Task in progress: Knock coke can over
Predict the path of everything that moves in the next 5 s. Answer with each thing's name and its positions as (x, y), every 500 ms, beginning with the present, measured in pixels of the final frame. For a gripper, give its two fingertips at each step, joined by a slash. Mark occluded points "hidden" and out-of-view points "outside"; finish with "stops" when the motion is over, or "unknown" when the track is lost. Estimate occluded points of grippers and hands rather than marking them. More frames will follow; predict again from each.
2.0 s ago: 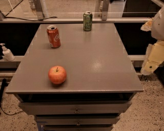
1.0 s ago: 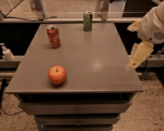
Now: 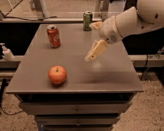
red coke can: (54, 37) (54, 37) (54, 37) (54, 37) (54, 37) (54, 37) (53, 36) (52, 36) (49, 37) (47, 38) (48, 37)
robot gripper: (86, 60)/(90, 26) (78, 59)/(83, 26) (69, 57)/(76, 27) (61, 54)/(70, 26) (54, 50)/(64, 25) (47, 48)/(59, 25) (42, 49)/(54, 26) (41, 49)/(52, 26) (39, 46)/(48, 29) (39, 42)/(45, 32) (41, 41)/(46, 32)

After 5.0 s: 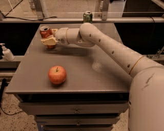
red coke can: (48, 37) (54, 34) (61, 33) (67, 33) (71, 37) (74, 40) (71, 45) (69, 47) (68, 47) (69, 47) (71, 48)
robot gripper: (41, 41)/(46, 32) (48, 38)/(52, 29) (56, 39)/(59, 27) (63, 41)/(64, 28) (68, 45)/(66, 32) (73, 49)/(68, 36) (71, 54)/(65, 41) (73, 55)/(62, 46) (75, 51)/(60, 46) (76, 51)/(60, 48) (79, 52)/(63, 49)

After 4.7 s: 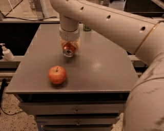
red coke can: (70, 47) (72, 49) (72, 50) (72, 51) (69, 50) (68, 50) (66, 50) (64, 49) (61, 49) (58, 49) (55, 49)
robot gripper: (78, 51)/(62, 48) (80, 52)/(63, 50) (80, 54)/(64, 51) (83, 54)/(62, 52) (90, 52)/(56, 51) (90, 52)/(56, 51) (89, 49)/(54, 43) (88, 44)/(52, 30) (92, 41)/(63, 19) (98, 39)/(78, 10) (104, 38)/(93, 1)

